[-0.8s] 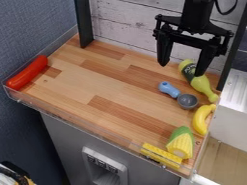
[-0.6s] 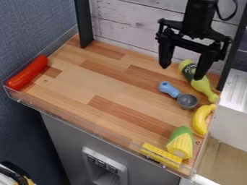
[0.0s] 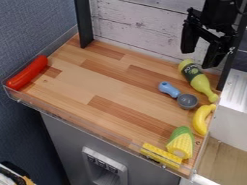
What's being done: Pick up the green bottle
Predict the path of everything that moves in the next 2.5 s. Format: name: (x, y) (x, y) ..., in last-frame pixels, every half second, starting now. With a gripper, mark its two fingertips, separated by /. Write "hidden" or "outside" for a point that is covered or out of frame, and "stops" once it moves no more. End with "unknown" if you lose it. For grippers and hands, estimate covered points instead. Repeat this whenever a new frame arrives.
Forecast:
black robot gripper: (186, 53)/(206, 68) (189, 57)/(209, 72) (186, 70)/(204, 85) (182, 83)/(199, 97) (182, 93)/(195, 103) (188, 97)/(192, 100)

